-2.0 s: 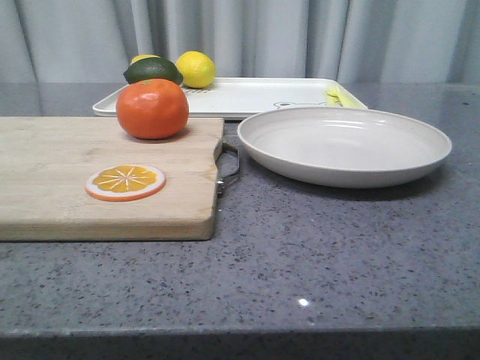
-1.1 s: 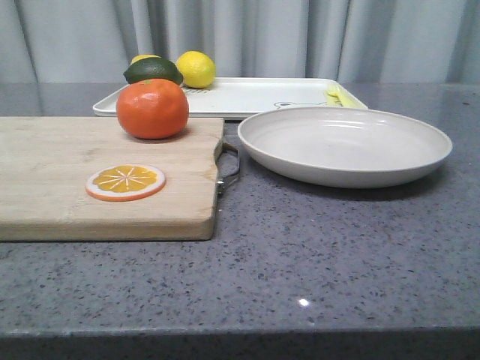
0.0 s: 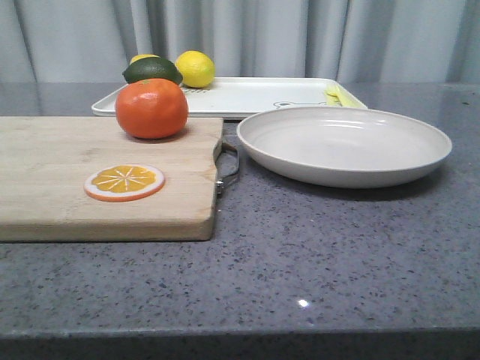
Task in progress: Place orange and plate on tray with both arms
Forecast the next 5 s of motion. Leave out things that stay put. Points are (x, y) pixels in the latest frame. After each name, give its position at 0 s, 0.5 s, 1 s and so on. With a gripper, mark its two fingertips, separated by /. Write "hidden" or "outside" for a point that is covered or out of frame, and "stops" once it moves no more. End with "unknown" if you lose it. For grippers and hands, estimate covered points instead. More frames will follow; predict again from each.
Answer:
whole orange: (152, 109) (152, 109) (152, 109) (152, 109) (152, 109) (152, 109) (152, 109) (153, 107) (217, 69) (278, 63) (308, 96)
robot's left gripper: outside outside outside outside outside (130, 58)/(179, 50) (149, 101)/(196, 95) (151, 106)/(191, 102) (190, 68)/(229, 61) (329, 73)/(378, 64) (334, 116)/(382, 113)

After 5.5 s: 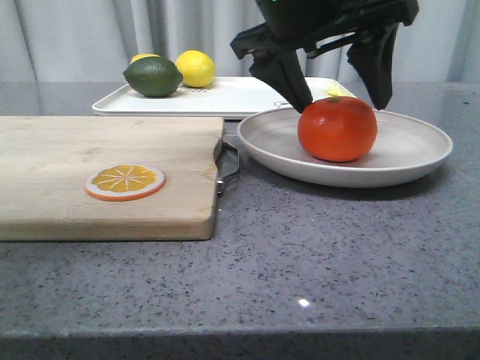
whole orange: (338, 129) (338, 129) (338, 129) (338, 129) (338, 129) (338, 129) (338, 129) (337, 129) (329, 116) (316, 85) (302, 53)
round white plate: (345, 146) (345, 146) (345, 146) (345, 146) (345, 146) (345, 146) (345, 146) (344, 146) (336, 133) (321, 101) (307, 69)
robot's left gripper: (332, 105)/(390, 100) (329, 33)/(356, 28) (169, 1)/(169, 1) outside outside stops
robot's right gripper: outside outside outside outside outside (466, 75)/outside (405, 126)/(445, 132) (407, 134)/(431, 137) (417, 135)/(420, 135) (426, 131)/(429, 132) (394, 48)/(397, 49)

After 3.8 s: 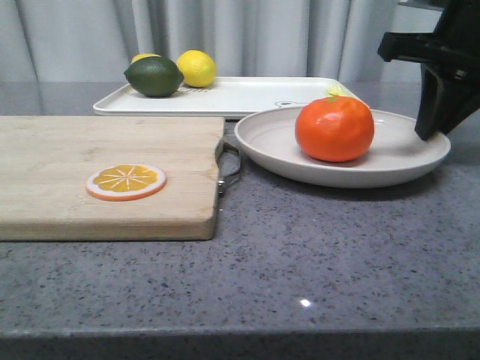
whole orange: (335, 129) (321, 97) (308, 66) (294, 34) (281, 48) (268, 62) (255, 76) (250, 80) (246, 84) stops
round white plate: (342, 146) (327, 114) (312, 82) (298, 50) (283, 61) (269, 71) (255, 82) (252, 87) (250, 92) stops
robot's right gripper: (413, 135)/(425, 136) (418, 135)/(421, 135) (406, 83)/(409, 84) (367, 41)/(370, 42) (328, 54)/(330, 55) (312, 79)/(314, 80) (310, 85)/(312, 86) (308, 73)/(315, 77) (327, 46)/(327, 46) outside outside

